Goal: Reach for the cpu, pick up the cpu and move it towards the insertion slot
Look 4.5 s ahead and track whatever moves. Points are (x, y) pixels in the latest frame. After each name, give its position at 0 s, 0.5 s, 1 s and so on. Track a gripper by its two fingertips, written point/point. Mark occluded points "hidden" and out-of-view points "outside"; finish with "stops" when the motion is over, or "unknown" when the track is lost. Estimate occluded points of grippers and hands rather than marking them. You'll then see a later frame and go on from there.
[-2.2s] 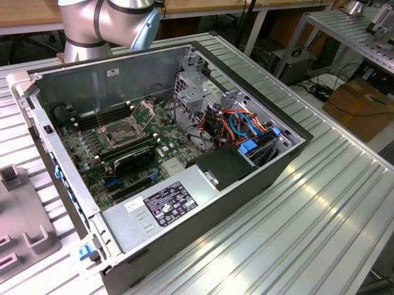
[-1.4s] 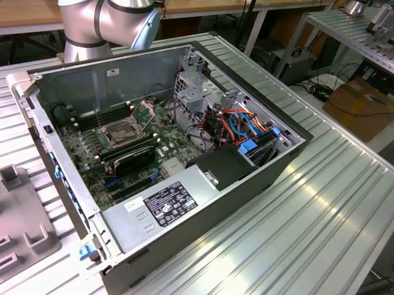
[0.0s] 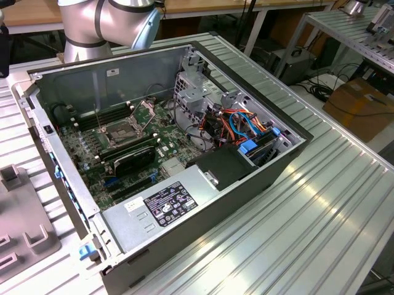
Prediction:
silver square CPU: hidden hidden hidden hidden hidden hidden (3, 102) (5, 102) (8, 101) (12, 100)
robot gripper: outside outside (2, 110)/(0, 115) (6, 109)/(0, 114) (10, 108)/(0, 113) (13, 107)/(0, 112) (19, 106)/(0, 111) (23, 104)/(0, 109) (28, 103)/(0, 108) (33, 101)/(0, 106)

